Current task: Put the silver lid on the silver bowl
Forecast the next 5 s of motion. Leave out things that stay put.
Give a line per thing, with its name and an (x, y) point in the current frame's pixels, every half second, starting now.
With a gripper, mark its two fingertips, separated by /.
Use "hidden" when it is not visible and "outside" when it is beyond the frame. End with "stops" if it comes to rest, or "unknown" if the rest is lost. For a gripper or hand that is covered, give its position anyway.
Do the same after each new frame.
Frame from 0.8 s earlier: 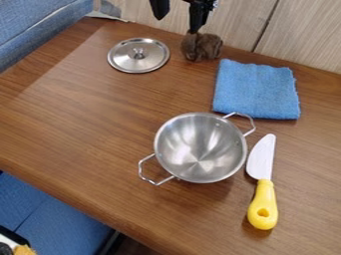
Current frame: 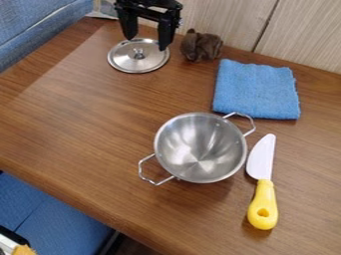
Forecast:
silver lid: (139, 55) (139, 55) (139, 55) (139, 55) (126, 37) (132, 11) (165, 50) (189, 107) (200, 145) (199, 149) (198, 150)
black robot gripper: (129, 39)/(162, 50) (122, 50)/(154, 58) (128, 55)/(146, 58) (132, 56)/(143, 58) (121, 38)/(133, 41) (127, 8)/(140, 12) (156, 50)/(173, 54) (178, 109)/(194, 114) (189, 147)/(202, 152) (181, 139)/(209, 154) (171, 123)/(210, 150)

